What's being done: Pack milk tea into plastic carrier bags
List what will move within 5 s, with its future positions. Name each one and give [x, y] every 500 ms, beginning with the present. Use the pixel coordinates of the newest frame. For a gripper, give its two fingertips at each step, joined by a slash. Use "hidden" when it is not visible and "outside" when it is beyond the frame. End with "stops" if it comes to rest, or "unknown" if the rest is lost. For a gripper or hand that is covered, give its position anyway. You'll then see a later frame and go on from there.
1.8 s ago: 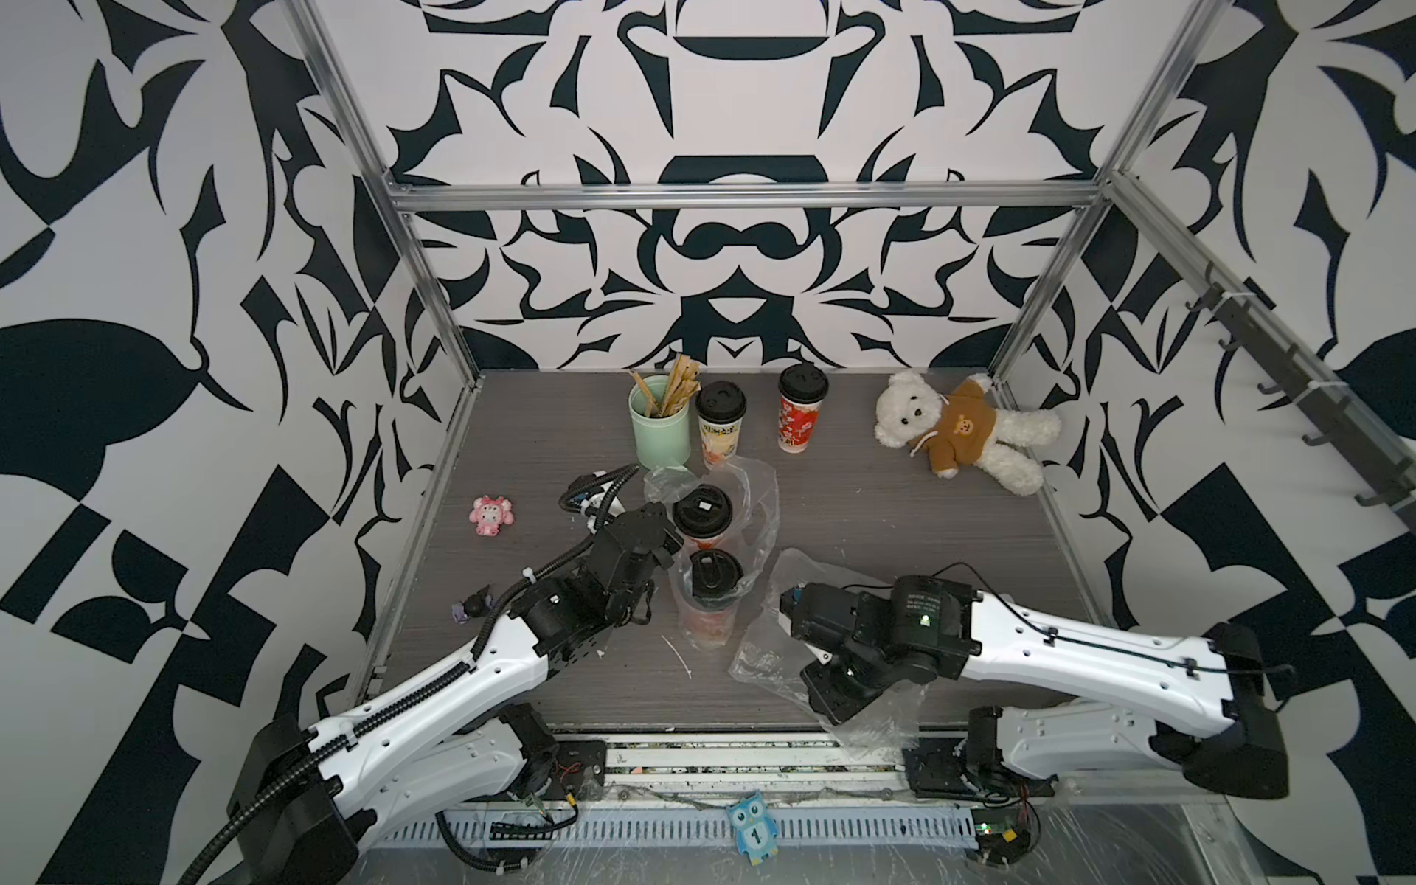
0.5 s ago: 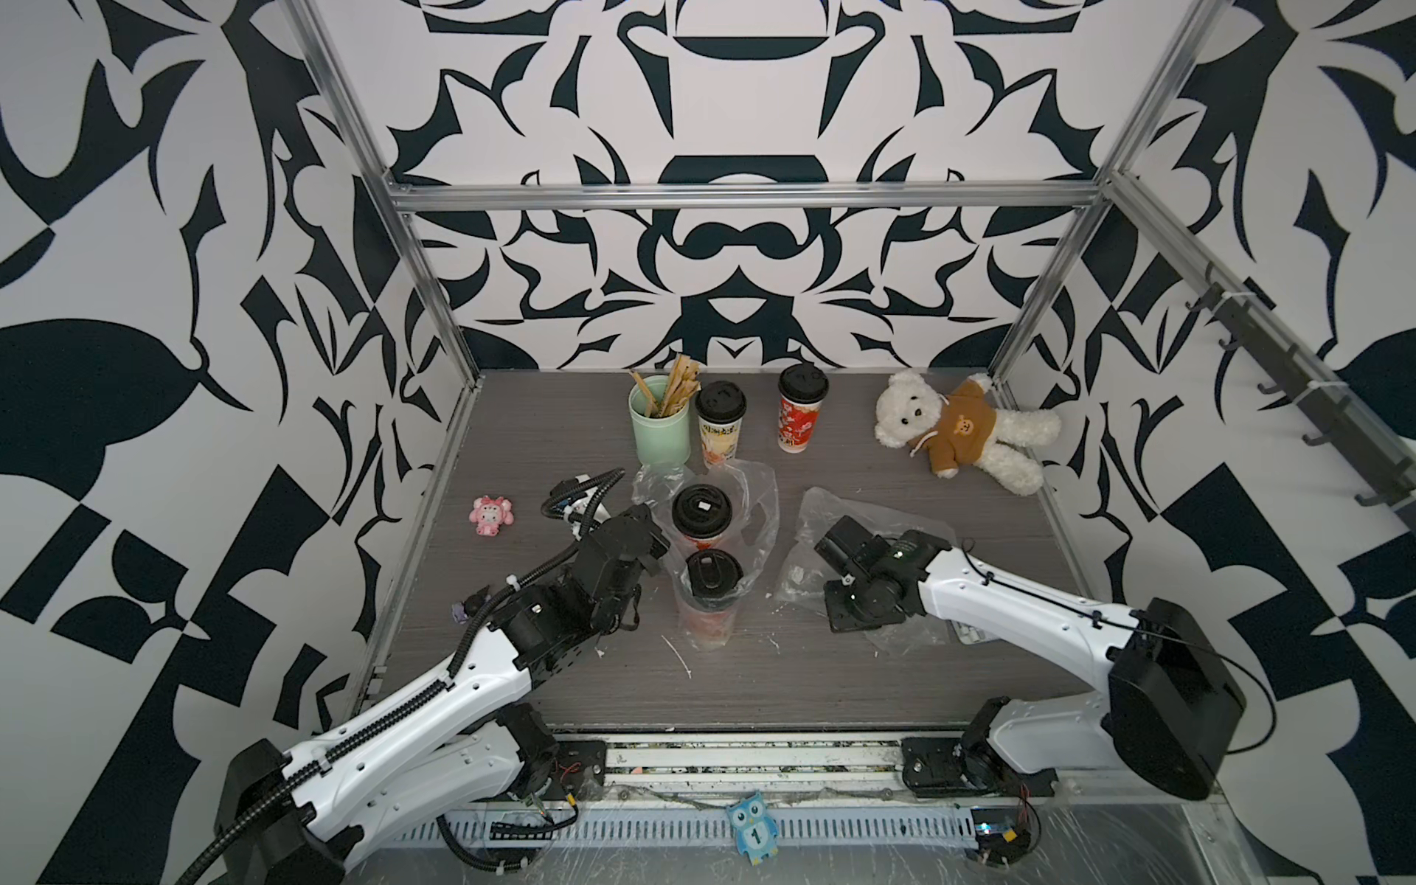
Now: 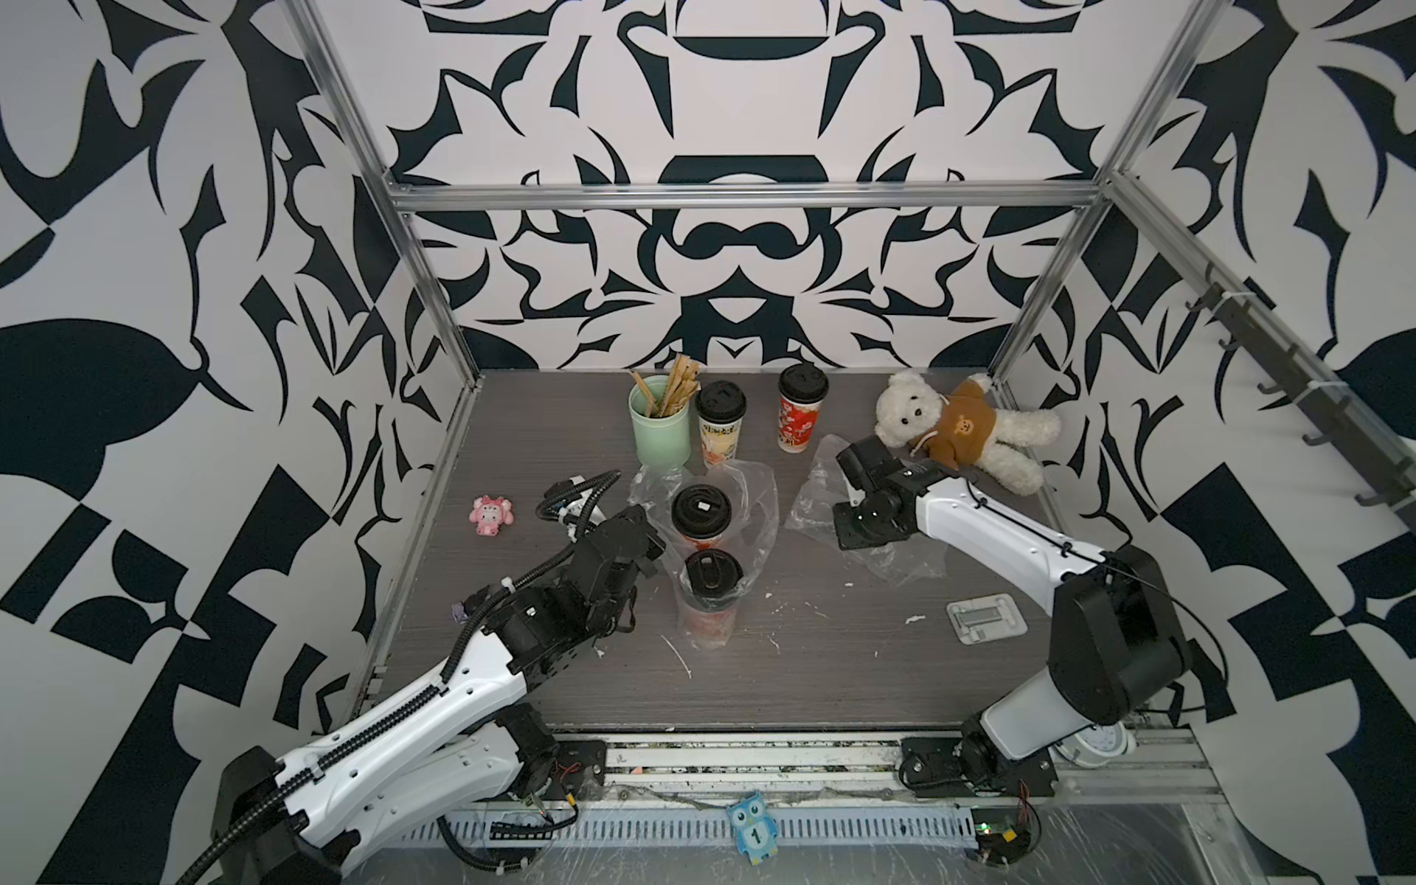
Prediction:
brown paper-wrapped straw: [677, 396] [677, 396] [677, 396] [677, 396] [677, 396] [677, 396] [677, 396] [682, 394] [691, 376] [722, 399] [718, 454]
right gripper: [839, 533]/[843, 544] [841, 458]/[843, 476] [749, 403]/[751, 420] [702, 379]/[705, 397] [693, 378]/[698, 395] [693, 378]/[697, 394] [693, 380]/[695, 389] [701, 374]/[704, 383] [703, 342]/[705, 350] [737, 361]/[738, 368] [733, 416]/[733, 423]

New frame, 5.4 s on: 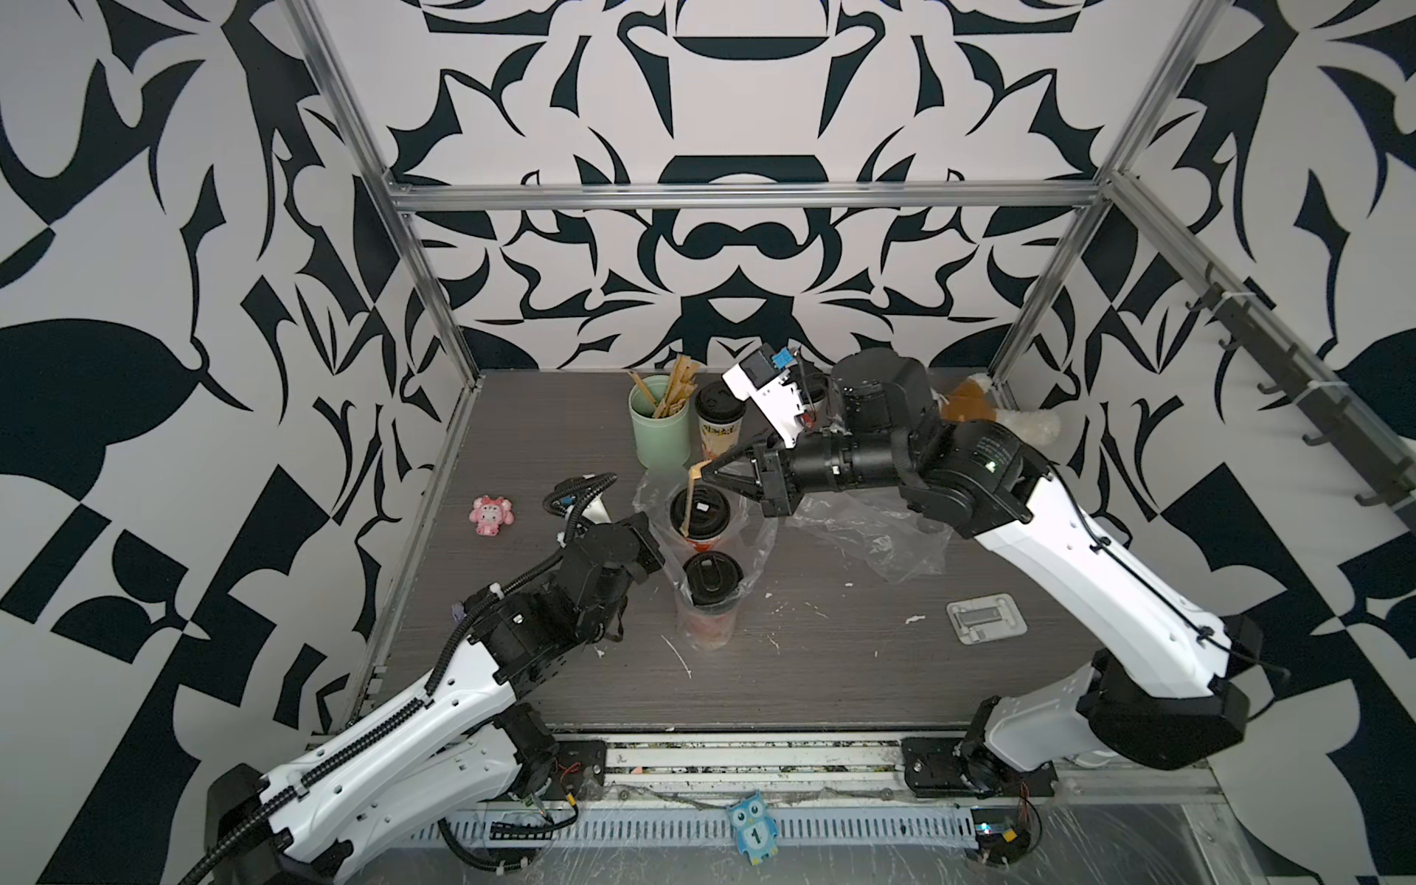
brown paper-wrapped straw: [690, 504] [689, 527] [688, 551] [696, 552] stops
right gripper: [701, 467]/[701, 473] [696, 495]/[697, 502] [690, 524]/[692, 531] [696, 535]/[703, 549] [703, 527]/[710, 544] [698, 486]/[706, 505] [689, 396]/[694, 418] [669, 396]/[678, 417] [653, 400]/[664, 419] stops

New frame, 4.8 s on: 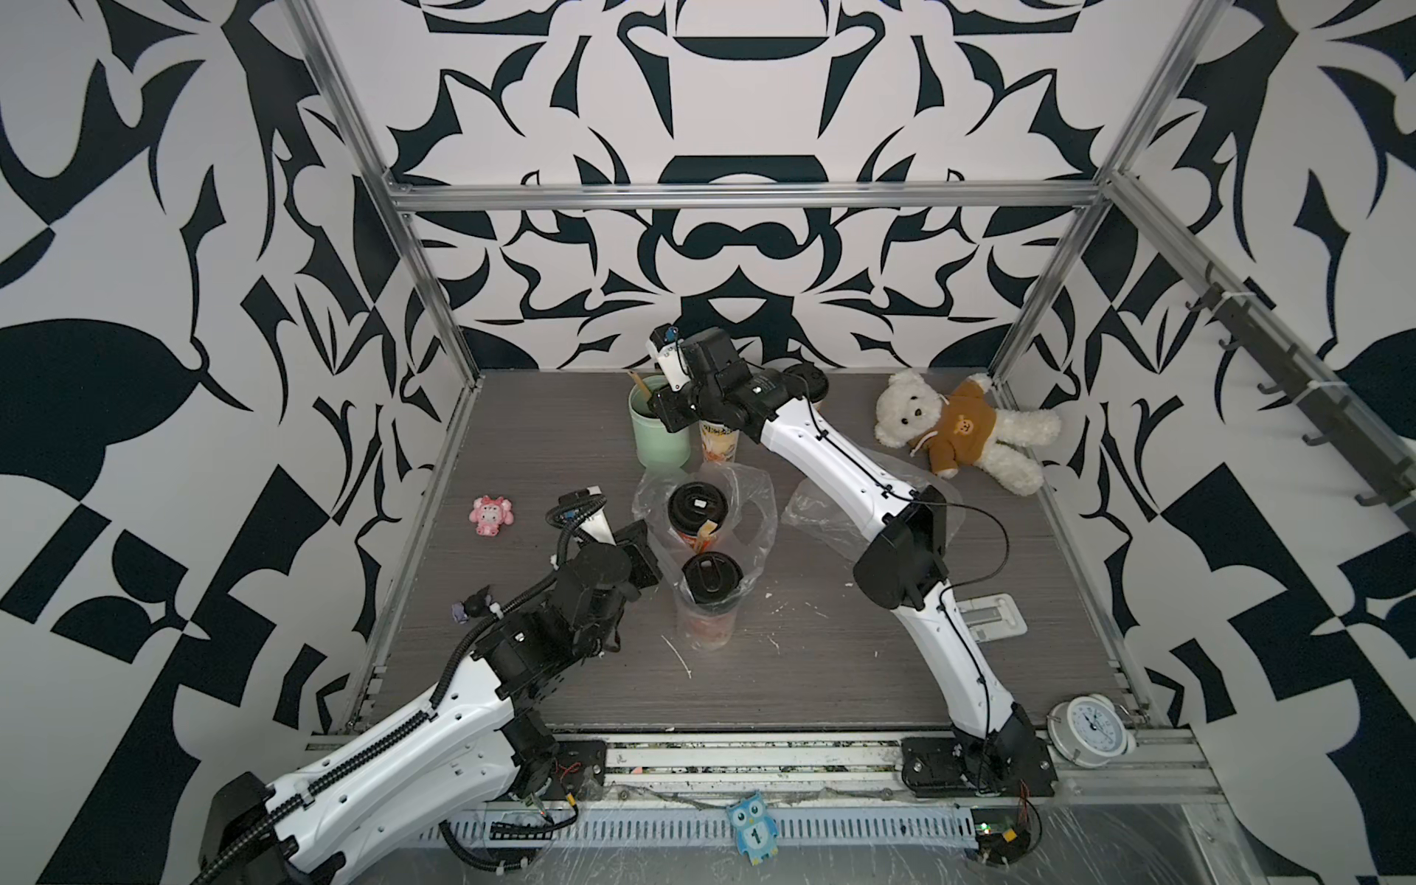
right gripper: [648, 403]/[659, 420] [651, 403]/[662, 420] [654, 404]/[664, 420] [657, 405]/[666, 420] [659, 402]/[668, 417] [660, 399]/[669, 414] [662, 398]/[670, 413] [662, 406]/[669, 419] [667, 405]/[674, 419] [674, 401]/[678, 415] [681, 389]/[686, 404]

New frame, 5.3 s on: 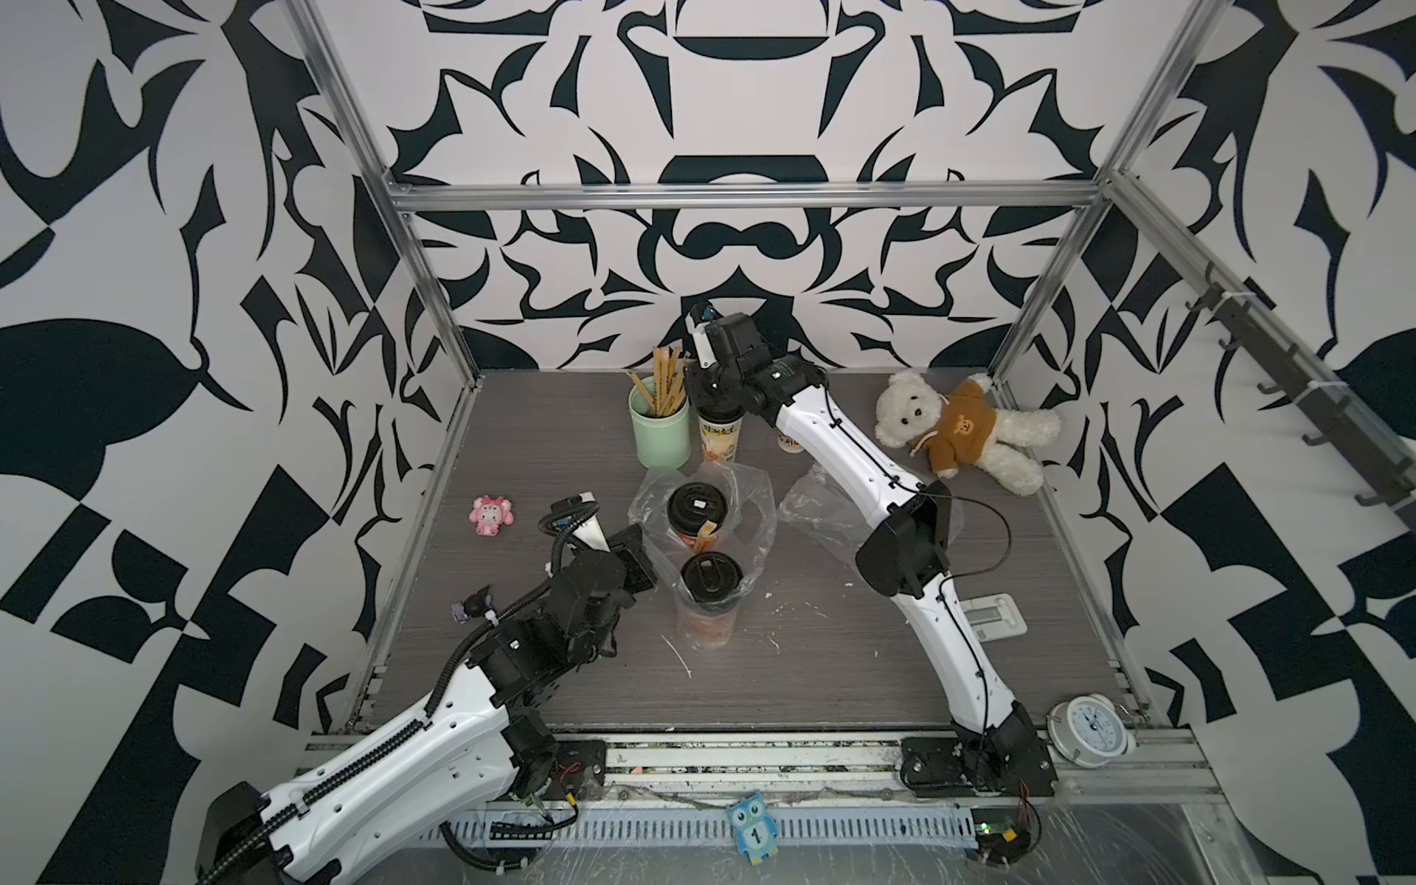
brown paper-wrapped straw: [675, 392] [675, 392] [675, 392] [675, 392] [675, 392] [678, 391] [695, 376] [713, 440] [725, 540] [721, 548] [711, 559]
right gripper: [686, 381]/[690, 396] [693, 372]/[697, 387] [693, 369]/[697, 385] [694, 371]/[697, 383] [695, 372]/[697, 381] [699, 368]/[701, 374] [725, 339]/[728, 346] [739, 396]/[744, 404] [743, 492]/[748, 498] [734, 507]/[739, 514] [722, 519]/[727, 526]

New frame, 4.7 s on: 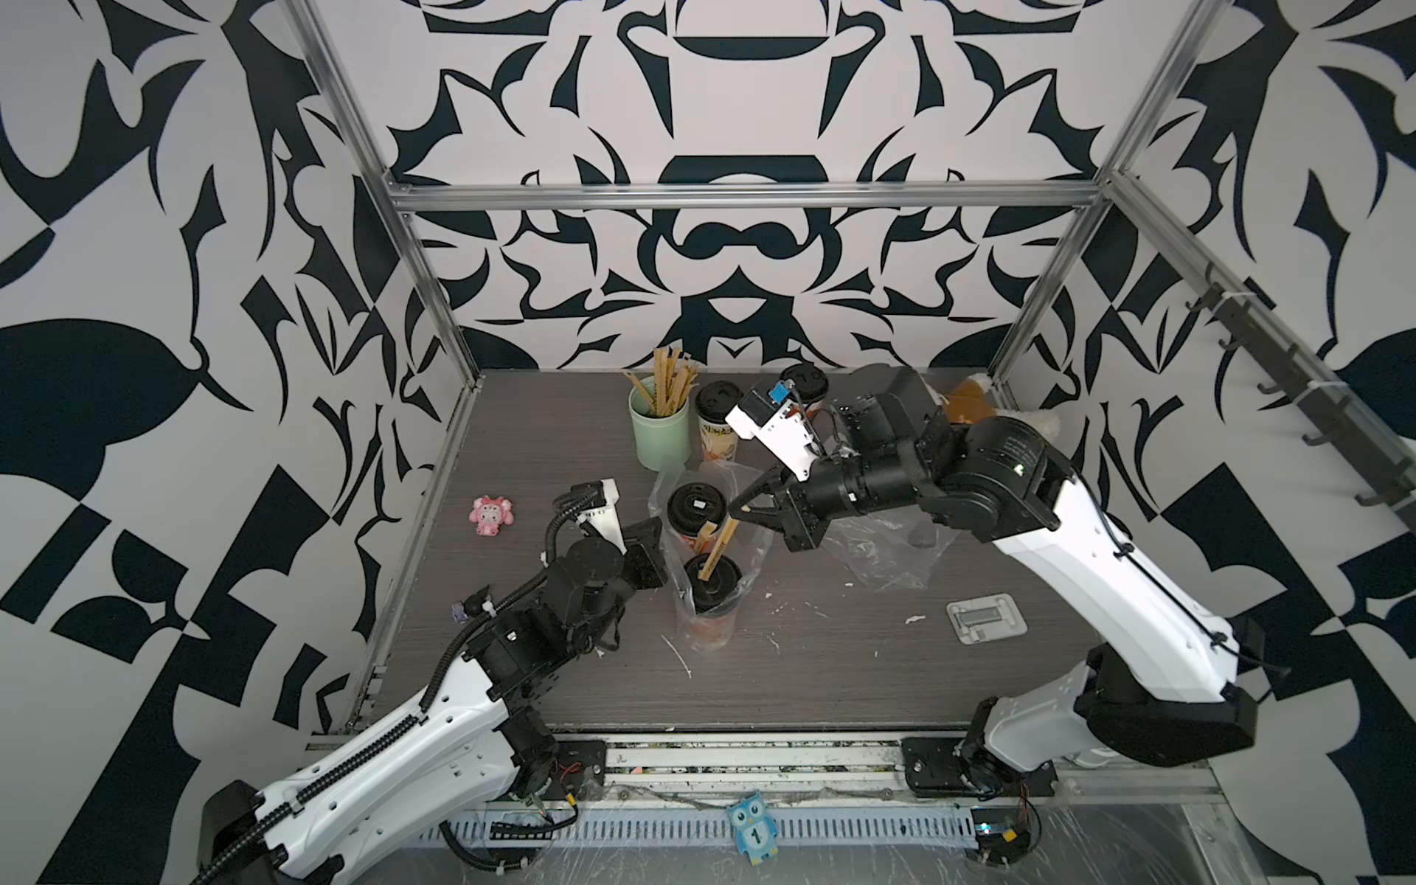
brown paper-wrapped straw: [719, 549] [712, 563] [714, 575] [708, 585] [700, 586] [699, 589] [701, 598] [701, 606] hidden [701, 613] [692, 600]
left gripper: [659, 524]/[664, 533] [659, 524]/[664, 533] [659, 524]/[664, 533] [659, 524]/[664, 533] [661, 523]/[666, 531] [664, 519]/[668, 528] [664, 518]/[668, 527] [664, 518]/[668, 527] [664, 517]/[668, 525] [664, 512]/[668, 521] [663, 495]/[667, 504]
right gripper: [730, 511]/[735, 518] [721, 522]/[727, 531] [721, 534]/[729, 544] [716, 546]/[723, 554] [704, 549]/[713, 555] [700, 553]/[709, 559] [700, 569]/[709, 576] [693, 594]/[705, 603] [697, 587]/[712, 599] [739, 503]/[750, 515] [730, 483]/[738, 491]

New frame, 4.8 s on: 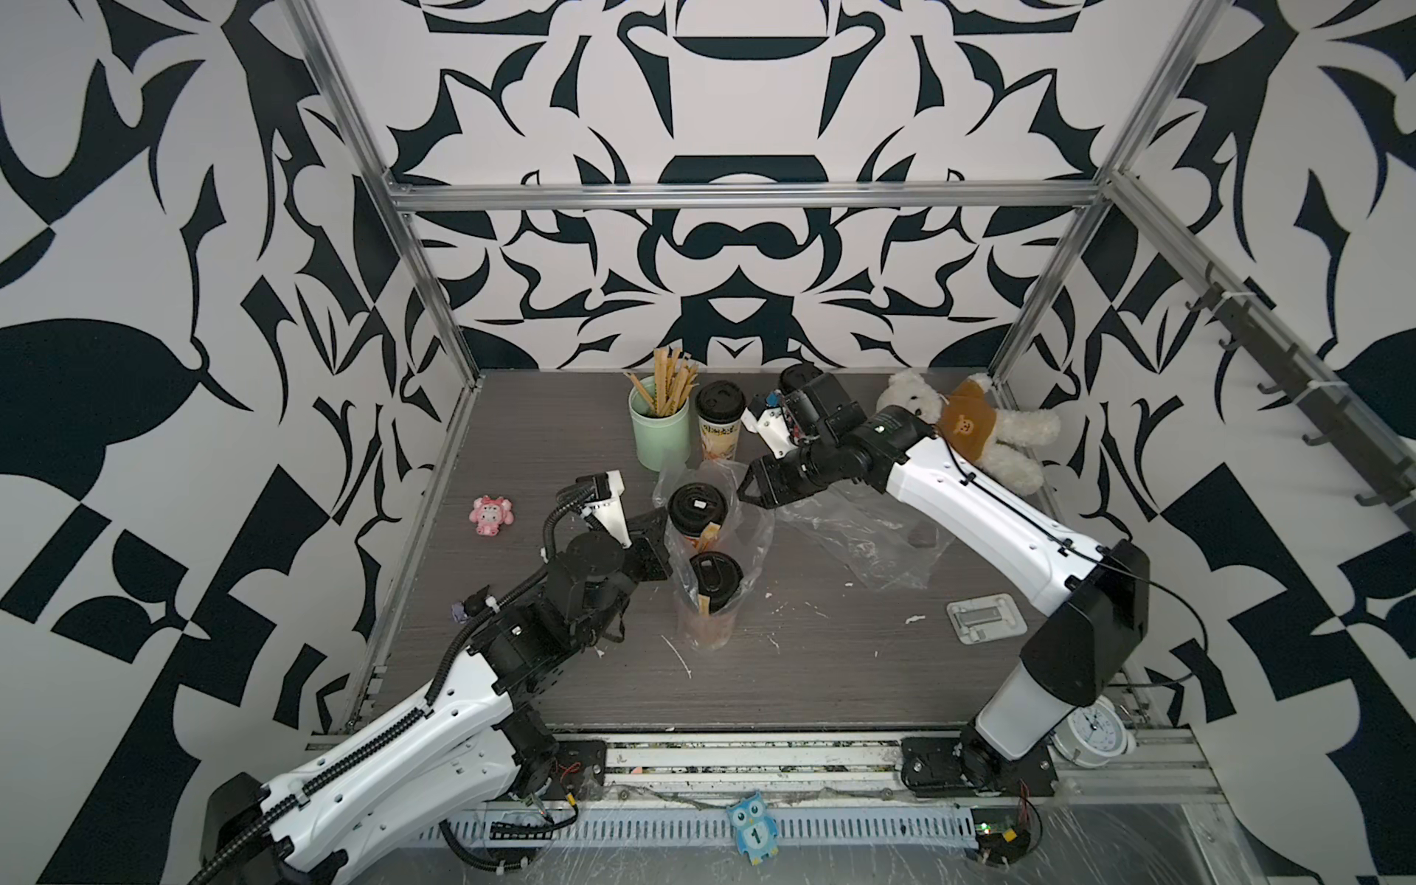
clear plastic carrier bag: [712, 544] [686, 522] [673, 480] [666, 473] [675, 460] [662, 467] stops
red milk tea cup with black lid: [697, 520] [670, 500] [670, 465] [662, 462] [675, 449] [664, 451] [664, 451] [664, 451] hidden [664, 451] [664, 451]
patterned milk tea cup with black lid: [710, 595] [675, 562] [688, 529] [668, 524] [679, 507] [657, 516] stops
brown paper-wrapped straw: [704, 544] [682, 516] [673, 480] [659, 469] [670, 449] [664, 460] [670, 456] [666, 458] hidden [666, 458] [666, 458]
brown paper-wrapped straw: [701, 613] [677, 582] [675, 544] [651, 540] [659, 522] [637, 524] stops
left gripper: [664, 511]/[668, 520] [662, 471]/[666, 480] [626, 454]/[631, 462] [633, 440]/[637, 449] [633, 423]/[637, 431] [651, 423]/[664, 438] [655, 416]/[675, 440] [651, 403]/[670, 436] [759, 407]/[783, 426] [931, 532]/[909, 562] [956, 573]/[931, 597]
right gripper: [739, 491]/[748, 500] [717, 471]/[723, 478] [682, 429]/[688, 436] [675, 425]/[682, 431] [688, 412]/[693, 418] [684, 414]/[690, 425] [679, 409]/[693, 427] [695, 396]/[710, 418] [924, 394]/[937, 419] [1024, 422]/[1035, 442] [1047, 409]/[1053, 434]

